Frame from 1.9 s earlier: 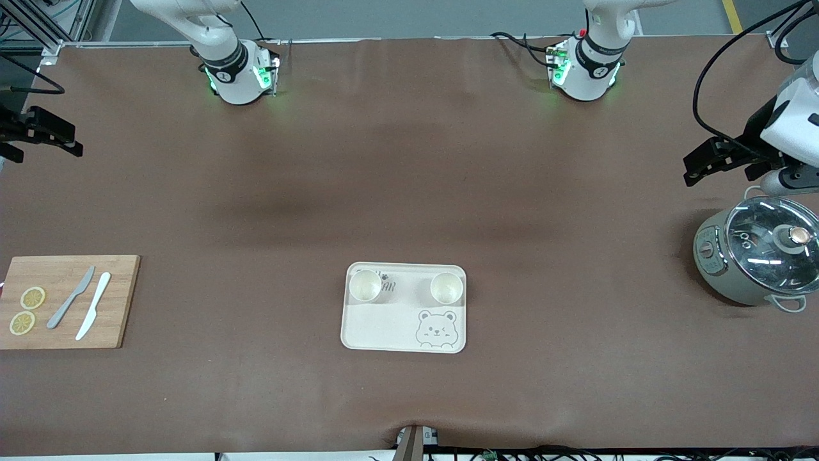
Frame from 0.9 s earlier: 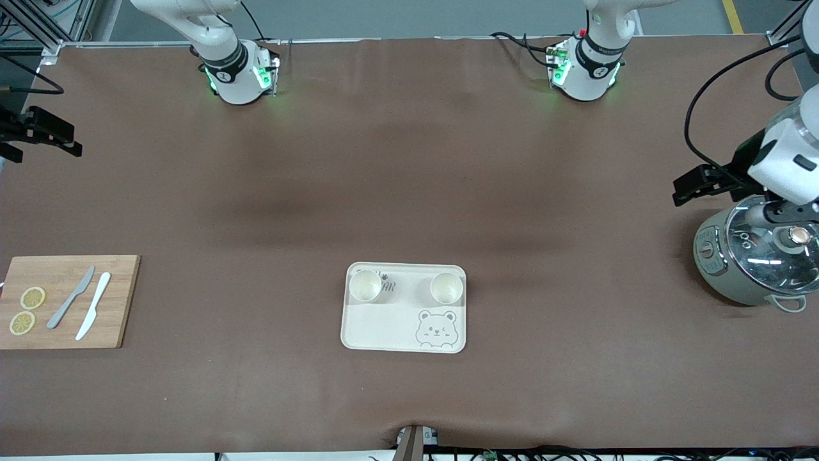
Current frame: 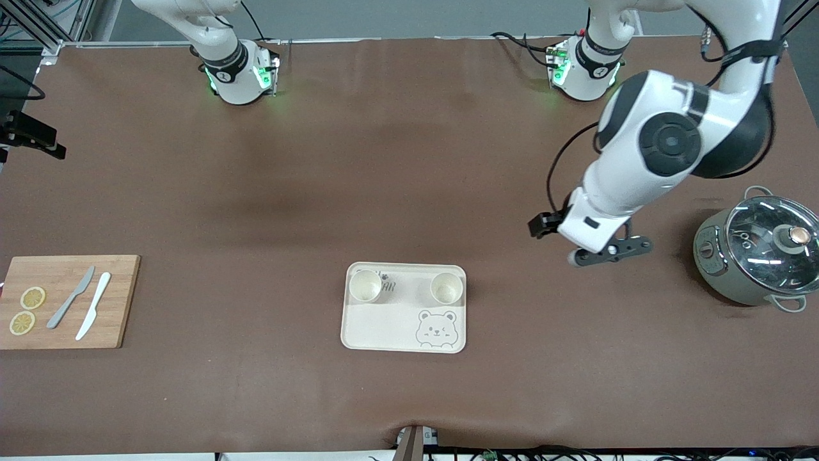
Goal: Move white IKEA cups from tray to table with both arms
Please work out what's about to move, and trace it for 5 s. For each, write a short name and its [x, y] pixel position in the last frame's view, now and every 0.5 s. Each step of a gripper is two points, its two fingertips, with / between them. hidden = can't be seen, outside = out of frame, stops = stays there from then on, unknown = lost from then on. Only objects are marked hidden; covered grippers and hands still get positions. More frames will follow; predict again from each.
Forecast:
white cup: [366, 286] [366, 286] [366, 286] [366, 286] [366, 286] [366, 286] [366, 286] [366, 286] [366, 286] [355, 283] [307, 269]
white cup: [445, 288] [445, 288] [445, 288] [445, 288] [444, 288] [476, 290] [513, 292] [545, 289] [577, 286] [593, 284] [594, 283]
robot's left gripper: [538, 234]/[580, 225] [481, 249]/[517, 235] [450, 269]/[480, 256] [446, 286]/[468, 276] [451, 285]/[453, 284] [455, 294]/[456, 294] [523, 289]/[524, 288] [584, 281]/[585, 281] [601, 280]/[602, 280] [601, 283]/[611, 279] [600, 293]/[632, 280]
robot's right gripper: [8, 157]/[62, 154] [25, 182]/[77, 178] [55, 213]/[102, 209] [95, 248]/[136, 244] [169, 266]/[207, 272] [254, 272]/[287, 287] [309, 269]/[339, 284] [335, 272]/[357, 284] [354, 277]/[357, 279] [356, 283]/[357, 283] [294, 270]/[295, 270]

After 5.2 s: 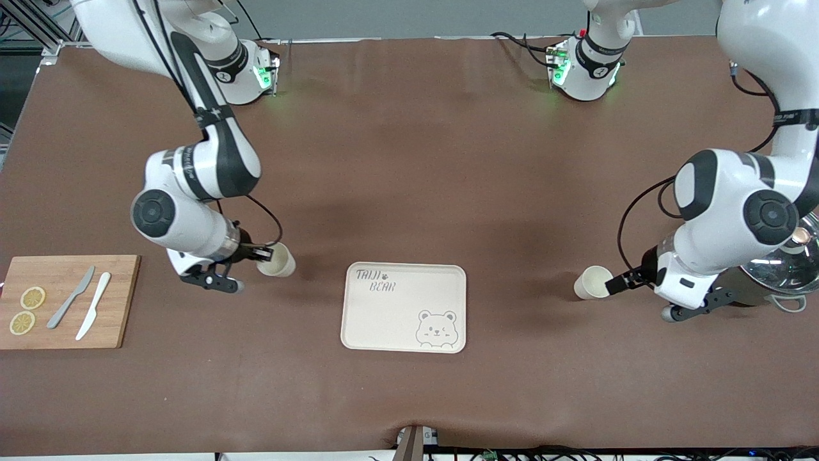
white cup: [276, 260] [211, 248] [189, 244] stops
robot's left gripper: [610, 290]/[645, 277] [639, 281]/[679, 268] [660, 250]/[705, 237] [672, 218]/[721, 207] [681, 195]/[734, 186] [686, 173]/[742, 165] [691, 157]/[745, 148] [689, 157]/[744, 151] stops
robot's right gripper: [264, 258]/[265, 258] [195, 248]/[196, 248] [171, 243]/[173, 243] [165, 244]/[184, 241] [114, 255]/[151, 249] [51, 257]/[99, 248] [1, 196]/[57, 186] outside/[50, 139] [30, 147]/[83, 144] [26, 145]/[79, 143] [20, 144]/[75, 143]

